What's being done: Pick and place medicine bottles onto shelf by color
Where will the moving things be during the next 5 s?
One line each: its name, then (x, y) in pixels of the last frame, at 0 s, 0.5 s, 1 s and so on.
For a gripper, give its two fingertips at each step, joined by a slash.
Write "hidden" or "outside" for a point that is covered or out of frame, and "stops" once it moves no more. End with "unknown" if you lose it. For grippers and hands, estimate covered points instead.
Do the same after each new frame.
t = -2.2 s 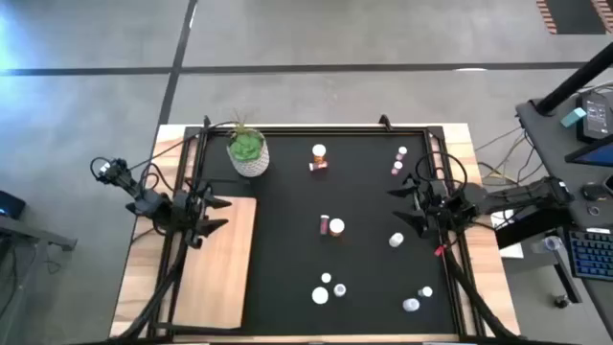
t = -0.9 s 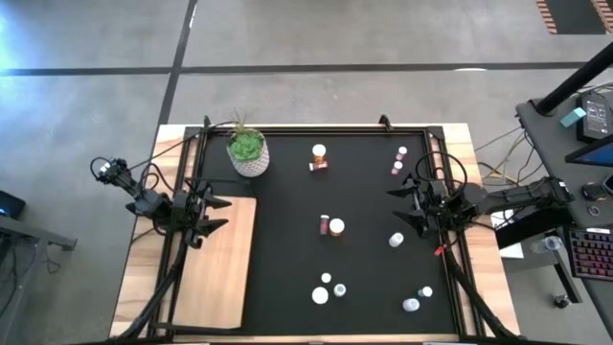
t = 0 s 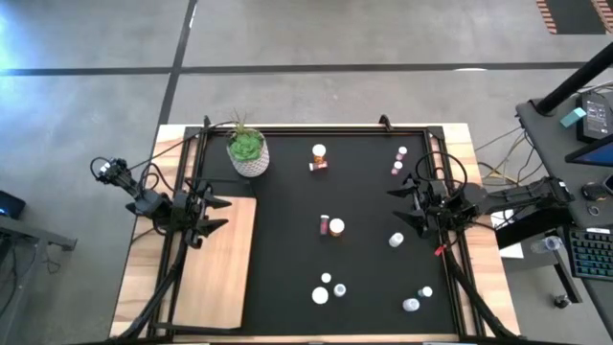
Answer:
left gripper: (232, 203)/(229, 220) (232, 203)/(229, 220) (232, 203)/(229, 220) (231, 202)/(228, 219) (225, 196)/(221, 212) (215, 185)/(209, 200) (218, 178)/(213, 192) (223, 172)/(219, 185) (241, 171)/(242, 185) (268, 172)/(277, 188) (293, 161)/(300, 177)
right gripper: (387, 192)/(392, 212) (387, 192)/(392, 212) (387, 192)/(392, 212) (388, 189)/(393, 209) (390, 182)/(397, 199) (390, 174)/(399, 192) (378, 178)/(381, 196) (367, 181)/(366, 199) (365, 182)/(364, 199) (364, 182)/(361, 198) (374, 169)/(365, 181)

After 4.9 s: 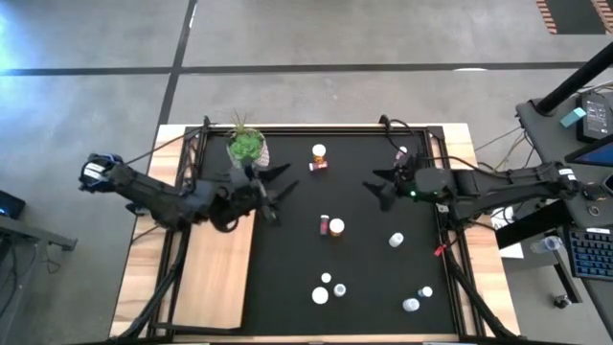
small pink bottle with white cap: hidden (397, 168) (397, 168) hidden (397, 168) (397, 168) hidden hidden (344, 178) (339, 181) (330, 186)
left gripper: (291, 164)/(299, 180) (298, 149)/(306, 165) (302, 139)/(309, 154) (302, 139)/(309, 154) (302, 139)/(309, 153) (302, 139)/(309, 153) (302, 139)/(309, 153) (307, 151)/(314, 167) (322, 174)/(327, 191) (330, 186)/(334, 202) (330, 185)/(333, 201)
right gripper: (372, 171)/(362, 182) (386, 161)/(378, 175) (400, 160)/(392, 175) (402, 162)/(392, 178) (402, 162)/(393, 176) (402, 163)/(393, 176) (400, 165)/(393, 173) (390, 163)/(384, 171) (361, 168)/(361, 177) (338, 177)/(342, 186) (329, 183)/(334, 190)

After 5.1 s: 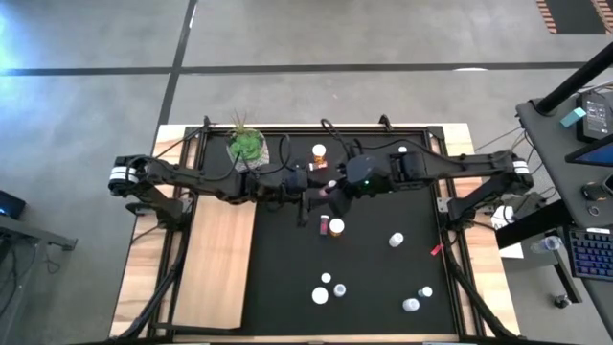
right gripper: (327, 184)/(331, 192) (337, 175)/(337, 184) (348, 166)/(343, 176) (351, 163)/(344, 176) (344, 172)/(337, 187) (336, 180)/(330, 197) (334, 176)/(327, 193) (332, 172)/(326, 188) (325, 176)/(319, 191) stops

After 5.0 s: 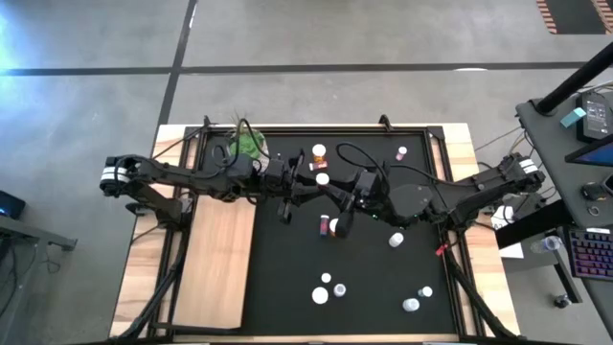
small pink bottle with white cap: (322, 182) (334, 184) (343, 194) hidden hidden hidden hidden (320, 207) (283, 230) hidden hidden
left gripper: (322, 183)/(326, 193) (325, 182)/(327, 195) (328, 186)/(329, 196) (329, 190)/(329, 198) (331, 193)/(329, 202) (331, 194)/(328, 202) (330, 195)/(325, 201) (322, 201)/(316, 207) (282, 222)/(274, 226) (220, 210)/(212, 211) (217, 210)/(208, 211)
right gripper: (324, 179)/(319, 187) (336, 180)/(331, 187) (345, 189)/(339, 195) (341, 196)/(334, 202) (330, 196)/(325, 202) (331, 195)/(325, 202) (333, 193)/(326, 203) (343, 188)/(335, 203) (362, 184)/(357, 199) (369, 182)/(363, 197) (369, 182)/(363, 197)

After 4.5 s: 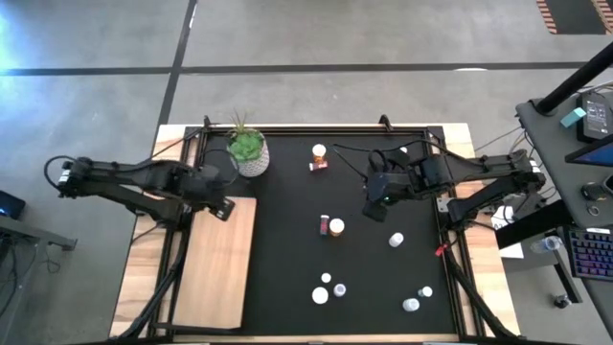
left gripper: (220, 210)/(212, 211) (217, 210)/(208, 211) (214, 210)/(205, 211) (215, 212)/(207, 213) (219, 213)/(211, 215) (220, 212)/(210, 215) (227, 211)/(216, 216) (235, 209)/(223, 217) (259, 201)/(252, 212) (292, 193)/(294, 205) (298, 198)/(305, 208)
right gripper: (369, 182)/(363, 197) (369, 182)/(363, 197) (369, 182)/(363, 197) (367, 182)/(362, 197) (367, 182)/(361, 197) (367, 182)/(361, 197) (365, 186)/(360, 201) (363, 190)/(358, 206) (361, 194)/(355, 210) (361, 196)/(355, 211) (366, 200)/(360, 215)

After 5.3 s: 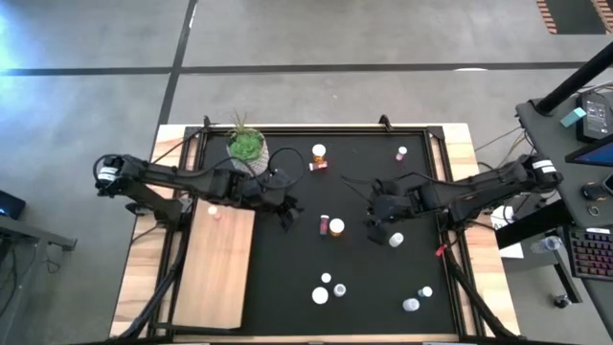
amber bottle with white cap: (336, 228) (336, 228) (336, 228) (336, 228) (336, 228) (336, 228) (336, 228) (336, 228) (336, 228) (328, 225) (310, 231)
left gripper: (298, 199)/(305, 210) (307, 206)/(312, 218) (316, 213)/(319, 226) (325, 220)/(326, 235) (329, 220)/(330, 236) (334, 220)/(334, 237) (341, 222)/(341, 239) (341, 223)/(341, 239) (340, 225)/(340, 236) (332, 223)/(331, 234) (314, 228)/(310, 240)

